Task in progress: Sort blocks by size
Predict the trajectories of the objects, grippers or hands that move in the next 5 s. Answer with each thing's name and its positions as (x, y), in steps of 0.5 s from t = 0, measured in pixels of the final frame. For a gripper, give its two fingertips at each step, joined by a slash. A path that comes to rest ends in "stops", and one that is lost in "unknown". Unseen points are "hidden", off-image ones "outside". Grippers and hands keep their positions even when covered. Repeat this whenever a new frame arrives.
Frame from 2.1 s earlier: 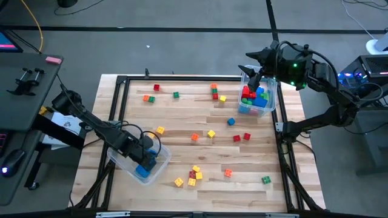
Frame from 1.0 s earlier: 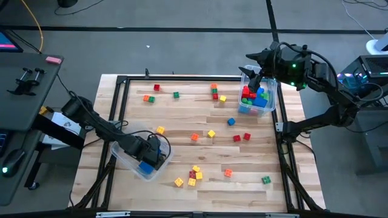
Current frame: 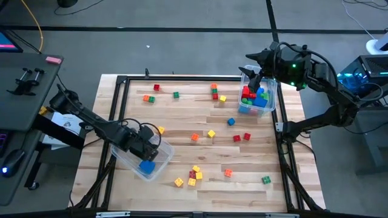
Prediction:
clear plastic bin: (142, 155) (142, 153) (144, 145) stops
large blue block: (151, 150) (150, 147) (152, 136) (151, 135) (153, 138) (175, 130) (226, 104) (255, 90) (260, 88) (261, 87) (263, 86)
large blue block: (147, 166) (146, 165) (149, 160) stops
robot's left gripper: (151, 146)/(151, 146) (143, 142)/(148, 150) (141, 138)/(147, 146) (140, 137)/(141, 139) (144, 140)/(144, 140) (162, 113)/(162, 113) (229, 100)/(229, 100) (252, 89)/(252, 89) (252, 83)/(254, 89) (218, 99)/(218, 105) (181, 115)/(182, 122)
robot's right gripper: (239, 68)/(245, 57) (239, 67)/(245, 57) (237, 69)/(243, 58) (233, 71)/(239, 61) (233, 72)/(239, 61) (234, 74)/(239, 63) (235, 63)/(240, 53) (236, 57)/(242, 48) (236, 57)/(242, 48) (236, 59)/(242, 49) (234, 68)/(240, 57)

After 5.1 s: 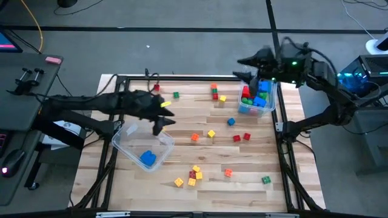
clear plastic bin: (143, 144) (143, 144) (143, 144) (144, 144) (146, 148) (147, 156) stops
large blue block: (148, 158) (148, 158) (148, 158) (149, 158) (152, 160) (158, 165) stops
robot's left gripper: (174, 115)/(175, 121) (161, 106)/(160, 114) (159, 109)/(158, 117) (151, 119)/(151, 126) (147, 124)/(149, 129) (146, 131)/(147, 136) (148, 140)/(145, 147) (154, 158)/(149, 166) (155, 167)/(149, 172) (158, 164)/(152, 170) (161, 163)/(155, 168)
robot's right gripper: (232, 73)/(236, 63) (196, 118)/(196, 118) (161, 155)/(161, 155) (165, 152)/(165, 152) (167, 153)/(167, 153) (168, 152)/(168, 152) (178, 144)/(178, 144) (216, 145)/(216, 145) (219, 149)/(219, 149) stops

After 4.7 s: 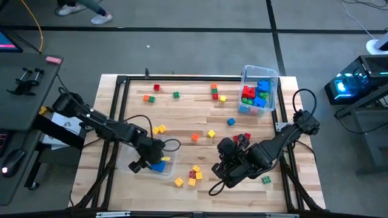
clear plastic bin: (147, 156) (146, 155) (143, 154) (140, 153) (139, 152) (140, 151) (141, 151) (141, 150) (142, 149) stops
large blue block: (158, 165) (157, 164) (155, 160) (151, 152) hidden hidden hidden hidden (153, 144) stops
robot's left gripper: (157, 164)/(151, 169) (161, 163)/(155, 168) (157, 158)/(152, 164) (153, 146)/(150, 153) (151, 146)/(151, 153) (154, 146)/(152, 153) (152, 147)/(148, 154) (159, 142)/(155, 150) (160, 137)/(156, 149) (158, 136)/(153, 149) (157, 138)/(148, 148)

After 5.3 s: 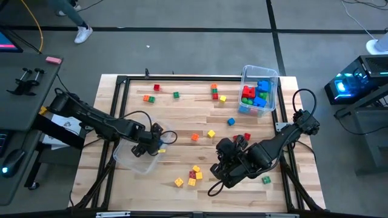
clear plastic bin: (143, 146) (147, 142) (151, 135) stops
large blue block: (156, 141) (161, 136) (162, 128) (170, 124) (203, 96) (240, 90) (256, 92) (260, 96) stops
robot's left gripper: (160, 138)/(151, 148) (165, 134)/(159, 145) (165, 127)/(164, 132) (162, 122)/(161, 126) (202, 94)/(203, 98) (241, 88)/(243, 91) (250, 83)/(254, 89) (229, 83)/(230, 91) (178, 104)/(178, 105) (137, 94)/(137, 94) (150, 96)/(150, 96)
robot's right gripper: (217, 152)/(217, 152) (216, 152)/(216, 152) (214, 152)/(214, 152) (214, 151)/(214, 151) (215, 127)/(215, 127) (222, 111)/(222, 111) (221, 110)/(221, 110) (220, 112)/(220, 112) (216, 108)/(216, 108) (194, 150)/(194, 150) (186, 126)/(186, 126)

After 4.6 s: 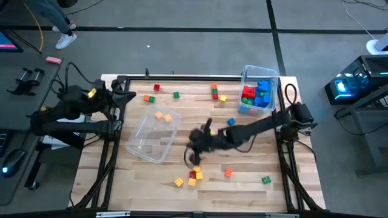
clear plastic bin: (154, 134) (154, 134) (148, 134) (136, 134) (132, 134) stops
robot's left gripper: (137, 94)/(137, 94) (152, 97)/(152, 97) (149, 91)/(149, 91) (142, 89)/(142, 89) (140, 89)/(140, 89) (140, 89)/(140, 89) (140, 88)/(140, 88) (140, 88)/(140, 88) (143, 90)/(143, 90) stops
robot's right gripper: (186, 145)/(186, 145) (185, 126)/(185, 126) (171, 126)/(171, 126) (155, 128)/(155, 128) (166, 124)/(166, 124) (205, 129)/(205, 129) (241, 152)/(241, 151) (244, 145)/(247, 135) (245, 140)/(249, 130) (245, 140)/(249, 133) (221, 124)/(224, 120)

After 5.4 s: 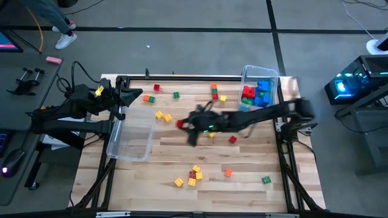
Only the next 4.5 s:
small red block: (180, 124) (141, 121) (146, 136) stops
robot's right gripper: (179, 126)/(181, 121) (140, 124)/(142, 119) (147, 126)/(150, 112) (190, 136)/(191, 122) (208, 133)/(216, 124) (207, 138)/(214, 130) (209, 137)/(214, 132) (189, 117)/(192, 113) (150, 121)/(153, 117) (138, 122)/(143, 112)

